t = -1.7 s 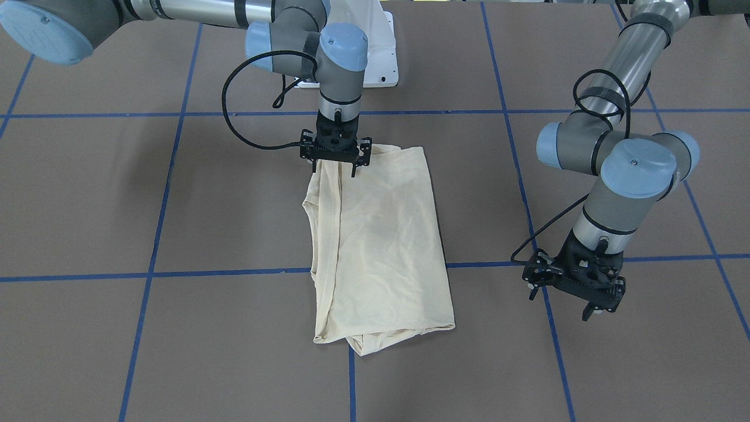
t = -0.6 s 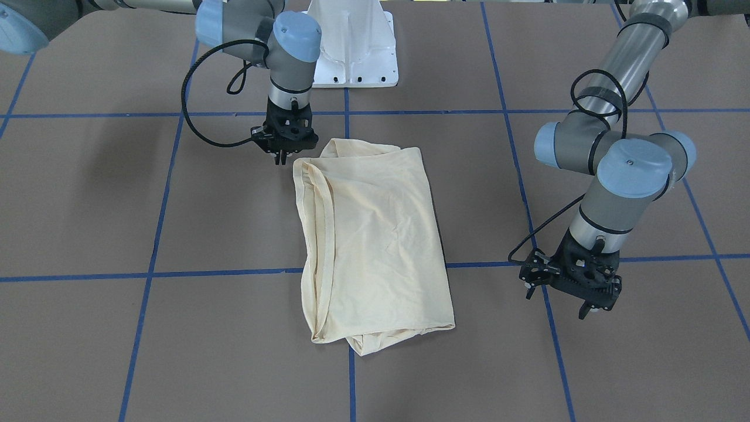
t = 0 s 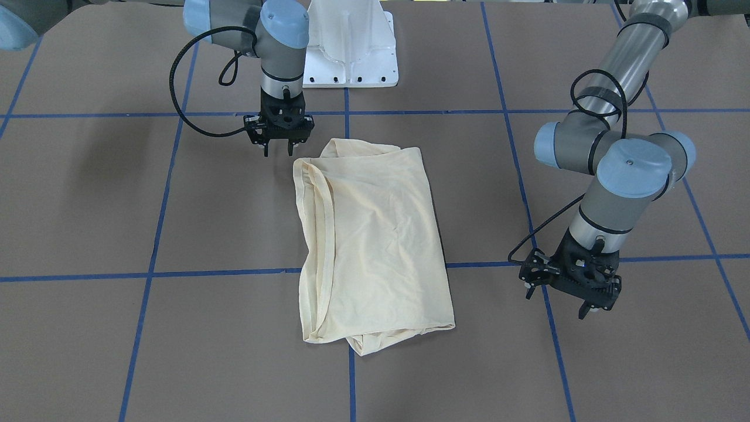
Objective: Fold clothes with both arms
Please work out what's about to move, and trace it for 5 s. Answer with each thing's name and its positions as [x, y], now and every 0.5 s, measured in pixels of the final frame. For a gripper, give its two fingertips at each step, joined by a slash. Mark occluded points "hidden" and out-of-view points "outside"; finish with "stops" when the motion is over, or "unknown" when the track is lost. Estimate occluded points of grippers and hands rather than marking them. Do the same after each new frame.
robot's left gripper: [578, 315]/[530, 296] [577, 314]/[529, 296] [578, 314]/[530, 295] [579, 312]/[531, 294] [578, 312]/[531, 294] [576, 312]/[529, 293] [551, 278]/[506, 262] [479, 187]/[442, 175] [439, 157]/[407, 151] [423, 160]/[402, 157] [422, 159]/[401, 156]
robot's right gripper: [285, 153]/[266, 154] [332, 177]/[297, 182] [334, 190]/[308, 195] [324, 192]/[311, 195] [313, 188]/[311, 188] [283, 177]/[278, 178] [298, 167]/[262, 172] [290, 151]/[249, 156] stops

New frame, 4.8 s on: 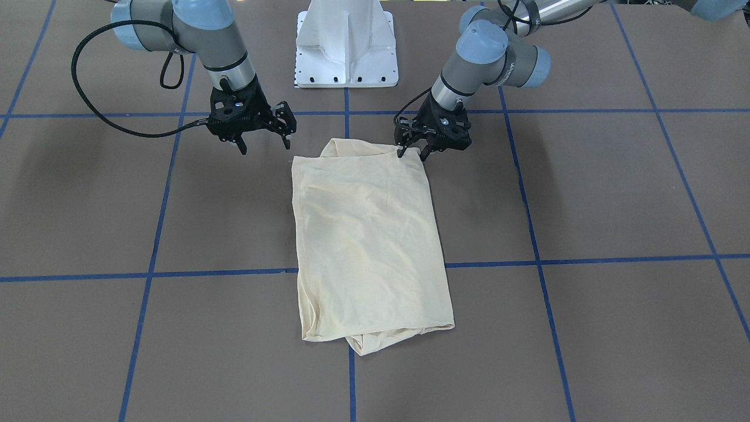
cream cloth garment: [370, 246] [370, 246] [370, 246] [370, 246] [370, 246] [370, 246] [370, 246] [370, 246] [370, 246] [370, 241] [366, 221]
robot's left gripper: [422, 159]/[401, 156] [420, 159]/[401, 156] [410, 157]/[409, 157] [410, 156]/[409, 156] [409, 155]/[408, 155] [409, 155]/[408, 155] [410, 155]/[409, 155] [410, 154]/[409, 154] [409, 153]/[409, 153] [407, 149]/[407, 149] [404, 116]/[403, 116]
robot's right gripper: [287, 148]/[247, 152] [288, 147]/[248, 152] [298, 144]/[261, 146] [323, 157]/[293, 148] [331, 167]/[309, 155] [330, 165]/[309, 152] [329, 164]/[313, 154] [328, 164]/[316, 157] [325, 160]/[325, 160] [325, 158]/[324, 157] [318, 116]/[317, 116]

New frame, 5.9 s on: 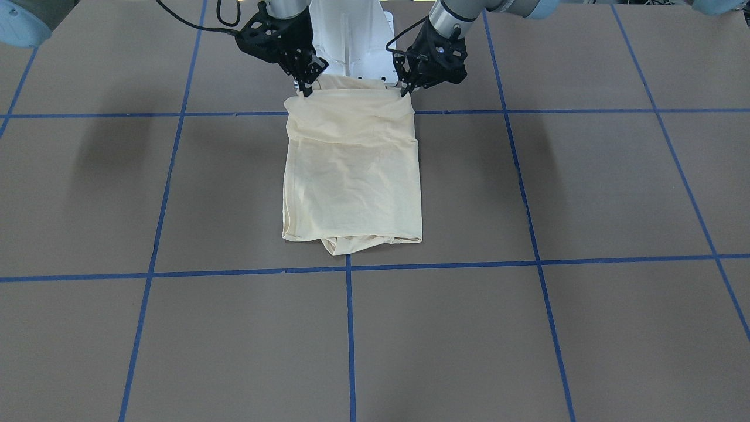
cream cloth garment: [352, 166] [353, 196] [353, 203] [353, 205] [353, 206] [354, 207] [354, 209] stops
robot's left gripper: [406, 96]/[405, 96] [416, 146]/[415, 145] [414, 187]/[413, 187] [422, 217]/[421, 217] [438, 228]/[416, 223] [497, 243]/[454, 226] [507, 245]/[464, 228] [513, 244]/[470, 227] [515, 242]/[472, 225] [515, 241]/[472, 224] [539, 217]/[494, 199]
robot's right gripper: [308, 89]/[307, 88] [308, 153]/[307, 153] [318, 192]/[317, 191] [322, 219]/[320, 218] [331, 228]/[304, 218] [354, 209]/[316, 196] [369, 194]/[329, 190] [366, 218]/[327, 218] [353, 272]/[309, 270] [347, 286]/[302, 285] [307, 276]/[260, 277]

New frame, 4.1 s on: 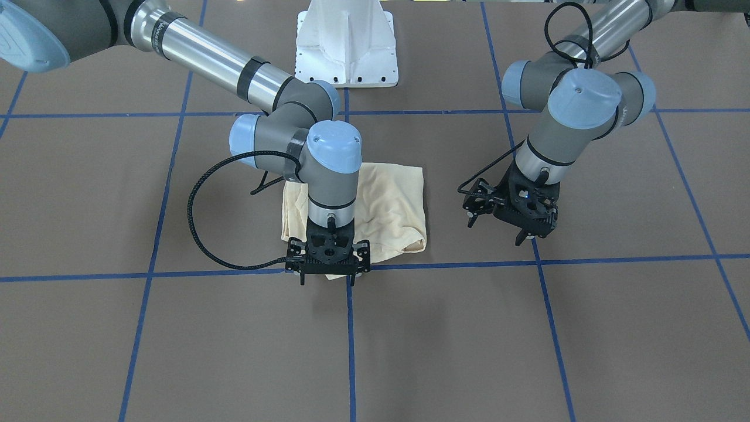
robot's left gripper: [515, 242]/[472, 225] [518, 238]/[475, 220] [557, 209]/[511, 191] [683, 198]/[628, 176] outside/[747, 157] outside outside outside outside stops
robot's right gripper: [349, 280]/[305, 279] [345, 285]/[300, 285] [271, 264]/[223, 268] [129, 205]/[74, 216] outside outside outside stops

